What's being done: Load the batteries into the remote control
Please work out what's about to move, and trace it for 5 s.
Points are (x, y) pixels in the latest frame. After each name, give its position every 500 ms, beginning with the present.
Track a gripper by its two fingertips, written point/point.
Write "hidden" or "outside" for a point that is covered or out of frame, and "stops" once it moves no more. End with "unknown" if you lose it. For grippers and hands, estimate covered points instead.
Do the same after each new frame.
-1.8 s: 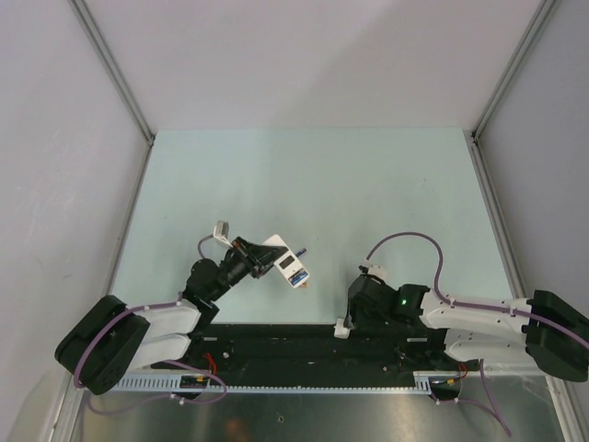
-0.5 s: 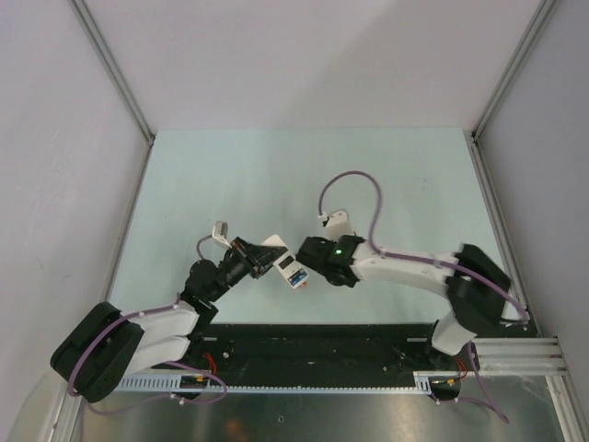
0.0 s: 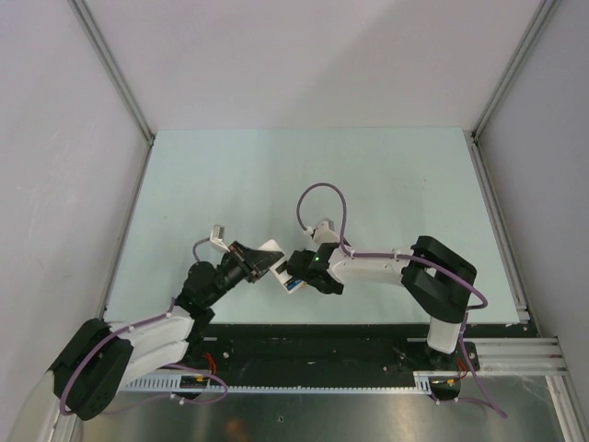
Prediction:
white remote control: (282, 266) (277, 262) (272, 256) (269, 254) (269, 256) stops
robot's left gripper: (281, 254)/(282, 252) (278, 248)/(278, 247) (274, 245)/(275, 244) (265, 240)/(265, 239) (267, 243)/(267, 242) stops
robot's right gripper: (365, 257)/(365, 257) (351, 265)/(363, 258) (357, 255)/(366, 253) (348, 250)/(352, 250) (348, 251)/(350, 251) (349, 251)/(356, 251) (346, 250)/(360, 250) (350, 251)/(362, 252) (357, 255)/(365, 256) (354, 253)/(371, 254) (348, 256)/(364, 256)

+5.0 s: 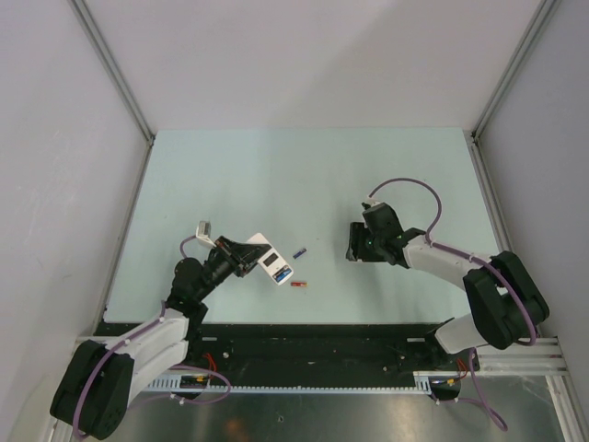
white battery cover: (354, 255) (355, 254) hidden hidden (335, 267) (337, 273) (337, 271) (338, 266) (338, 265) stops
robot's right gripper: (348, 256)/(364, 256) (349, 256)/(365, 256) (356, 256)/(362, 256) (355, 258)/(355, 258) (331, 277)/(337, 277) (341, 265)/(356, 263) (336, 289)/(336, 289) (340, 279)/(340, 279) (355, 265)/(355, 265) (344, 274)/(344, 274) (346, 267)/(346, 267)

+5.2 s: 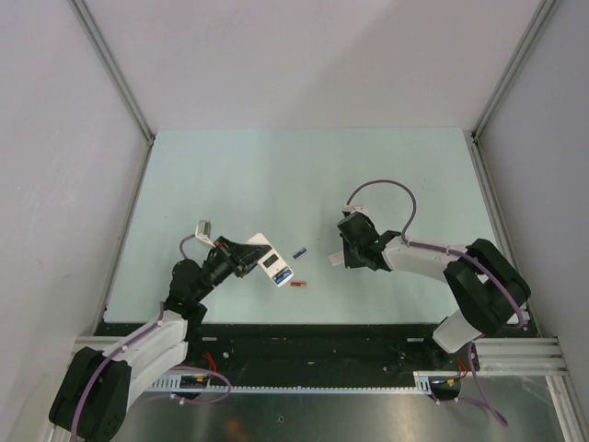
white remote control: (271, 260) (271, 261) (271, 261) (271, 262) (271, 263) (271, 263) (275, 262) (280, 258) (286, 255) (306, 246) (310, 244)
white battery cover: (338, 259) (337, 258) (337, 258) (332, 260) (331, 260) (331, 260) (332, 260) (332, 259) (333, 258) (322, 265) (321, 265)
robot's left gripper: (269, 247)/(269, 245) (268, 246)/(269, 245) (270, 249)/(270, 247) (270, 249)/(271, 248) (271, 250)/(271, 249) (271, 250)/(271, 249) (271, 250)/(271, 249) (271, 250)/(271, 249) (285, 246)/(286, 244) (307, 233)/(307, 230) (311, 228)/(311, 226)
robot's right gripper: (350, 260)/(350, 260) (364, 252)/(367, 251) (337, 252)/(364, 250) (324, 262)/(351, 256) (329, 263)/(352, 256) (330, 263)/(351, 256) (329, 264)/(346, 256) (333, 264)/(347, 258) (330, 254)/(345, 246) (319, 262)/(335, 253) (318, 264)/(333, 255)

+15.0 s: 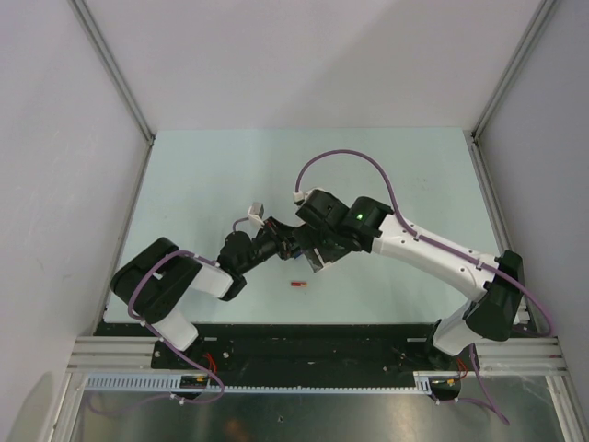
robot's right gripper: (316, 262)/(340, 248) (325, 237)/(352, 232) (327, 243)/(344, 247) (324, 249)/(333, 255) (321, 257)/(327, 261) (321, 261)/(325, 263) stops

